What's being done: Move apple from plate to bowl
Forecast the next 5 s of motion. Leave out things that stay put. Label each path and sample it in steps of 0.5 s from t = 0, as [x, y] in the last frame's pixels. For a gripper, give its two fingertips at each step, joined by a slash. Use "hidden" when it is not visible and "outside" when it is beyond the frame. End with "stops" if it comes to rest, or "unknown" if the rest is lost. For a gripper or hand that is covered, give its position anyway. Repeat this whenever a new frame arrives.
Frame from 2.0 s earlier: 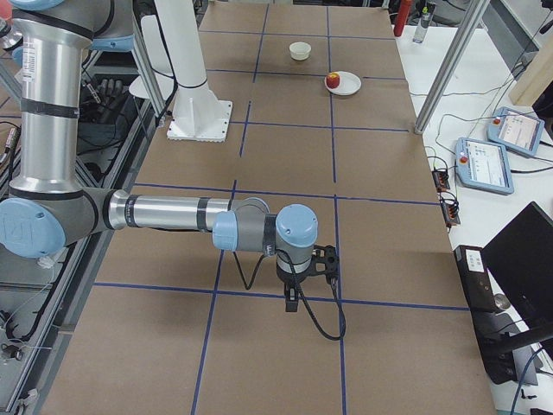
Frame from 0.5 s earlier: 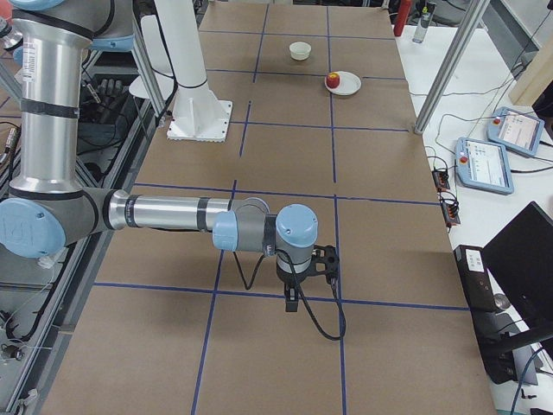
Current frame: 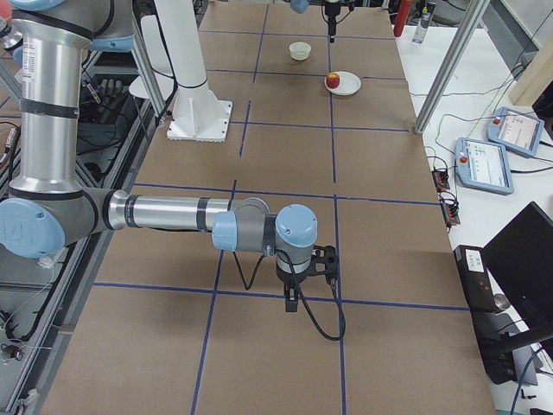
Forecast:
red and yellow apple: [333, 80] [333, 80] [333, 80] [333, 80] [333, 80] [333, 80] [334, 68] [327, 54] [317, 42] [308, 30] [304, 36]
robot's left gripper: [330, 39]/[331, 46] [330, 66]/[333, 75] [332, 74]/[335, 84] [332, 79]/[336, 88] [332, 80]/[336, 89] [331, 82]/[334, 90] [334, 71]/[336, 77] [325, 41]/[325, 48] [310, 24]/[307, 31] [308, 33]/[307, 39] [302, 44]/[301, 50]

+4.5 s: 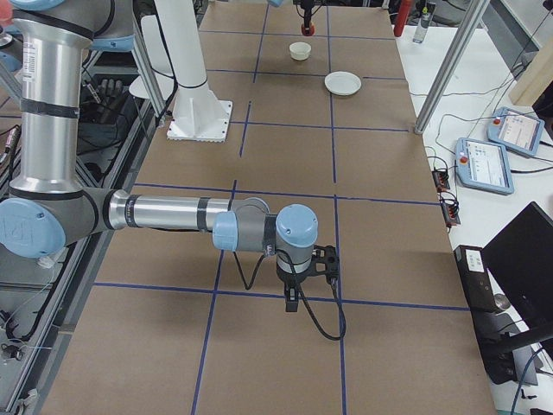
red and yellow apple: [308, 29] [304, 35] [301, 42] [297, 48] stops
robot's left gripper: [308, 33]/[307, 39] [303, 44]/[301, 49] [300, 47]/[298, 53] [299, 49]/[297, 55] [299, 49]/[297, 55] [299, 47]/[297, 54] [311, 24]/[306, 32] outside/[302, 3] outside/[296, 2] stops

